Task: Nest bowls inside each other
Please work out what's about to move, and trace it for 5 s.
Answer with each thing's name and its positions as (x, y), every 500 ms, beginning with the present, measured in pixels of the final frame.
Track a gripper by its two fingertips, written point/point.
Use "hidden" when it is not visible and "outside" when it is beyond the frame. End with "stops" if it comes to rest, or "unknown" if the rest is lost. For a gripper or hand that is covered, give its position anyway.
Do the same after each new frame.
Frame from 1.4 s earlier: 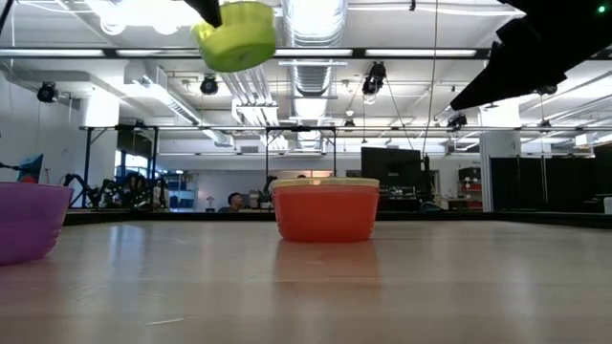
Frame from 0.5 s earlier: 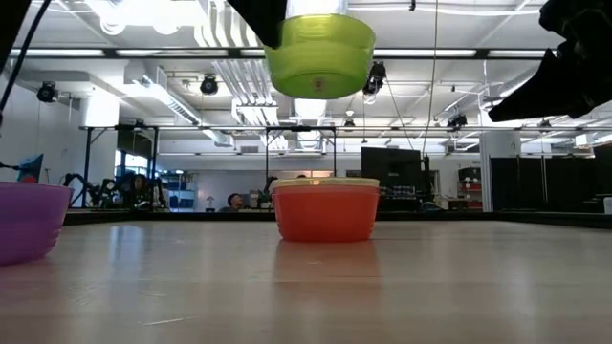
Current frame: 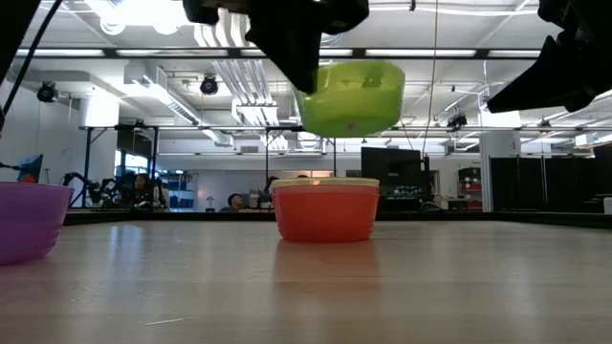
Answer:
green bowl: (350, 98) (342, 130) (335, 161) (329, 188) (329, 195) stops
robot's left gripper: (304, 92)/(304, 92) (298, 127)/(298, 127) (291, 157)/(291, 157) (291, 172)/(291, 172) (294, 171)/(285, 174) (266, 126)/(255, 127) (132, 73)/(119, 66) (30, 95)/(18, 83) (11, 154)/outside (20, 182)/(1, 182) (22, 191)/(7, 191)
robot's right gripper: (488, 109)/(488, 110) (501, 107)/(499, 110) stops

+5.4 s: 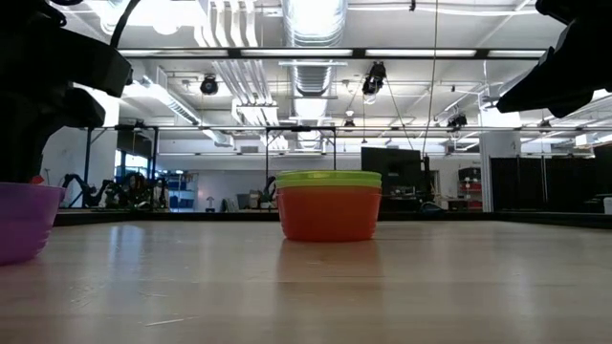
purple bowl: (8, 223) (10, 203) (69, 101) (205, 13) (319, 31) (339, 115) (333, 145) (330, 176) (324, 183) (318, 190) (318, 190)
robot's left gripper: (14, 192)/(13, 192) (28, 157)/(28, 157) (102, 55)/(102, 55) (216, 14)/(216, 14) (308, 45)/(308, 45) (326, 115)/(326, 115) (323, 132)/(323, 132) (319, 161)/(319, 161) (313, 169)/(313, 169) (314, 168)/(313, 166) (318, 115)/(316, 108)

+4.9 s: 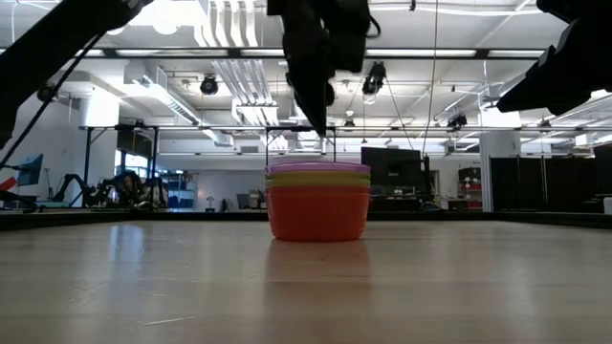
blue bowl: hidden hidden hidden hidden hidden hidden hidden hidden hidden (335, 124) (325, 79)
robot's left gripper: (318, 131)/(316, 125) (315, 77)/(310, 69) (250, 82)/(247, 77) (219, 74)/(215, 69) (227, 37)/(223, 32) (227, 46)/(223, 41) (226, 94)/(226, 92) (225, 102)/(225, 100) stops
robot's right gripper: (500, 104)/(498, 107) (510, 108)/(508, 111) (478, 113)/(476, 115) (426, 51)/(424, 55) (374, 19)/(372, 23) (349, 96)/(349, 97) (346, 182)/(344, 181) (339, 208)/(339, 207) (346, 184)/(346, 184) (338, 96)/(338, 96) (330, 35)/(330, 35)

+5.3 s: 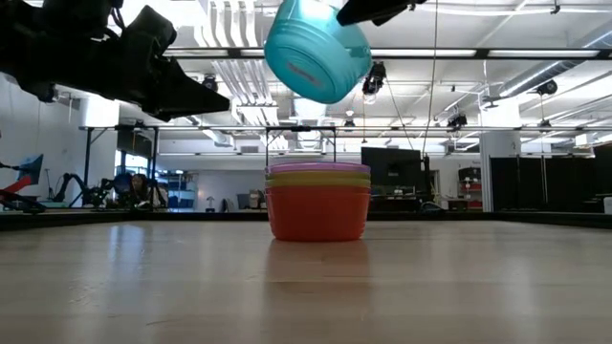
blue bowl: (318, 50) (335, 73) (338, 79) (332, 103) (325, 130) (322, 159) (319, 174) (319, 183) stops
robot's left gripper: (226, 101)/(225, 98) (226, 101)/(225, 98) (226, 101)/(225, 98) (225, 101)/(225, 98) (226, 100)/(225, 98) (227, 102)/(227, 100) (228, 102)/(228, 100) (228, 102)/(228, 100) (229, 97)/(229, 93) outside outside
robot's right gripper: (339, 18)/(339, 18) (356, 44)/(356, 44) (360, 52)/(360, 52) (359, 55)/(359, 55) (349, 104)/(349, 104) (339, 142)/(339, 142) (332, 148)/(332, 148) (335, 161)/(334, 161) (368, 83)/(365, 86) outside outside

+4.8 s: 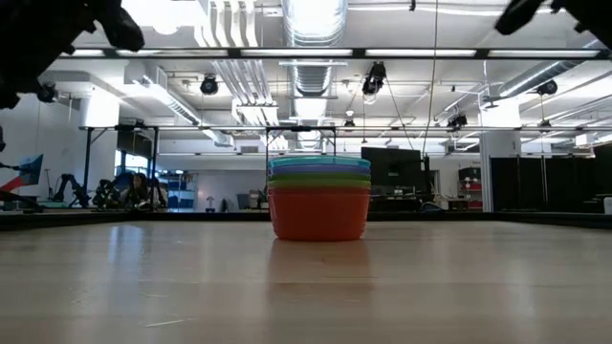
robot's left gripper: outside (136, 10)/(128, 3) (169, 78)/(166, 73) (173, 97)/(170, 92) (174, 103)/(171, 98) stops
robot's right gripper: outside outside (492, 19)/(492, 19) (477, 88)/(477, 88) stops

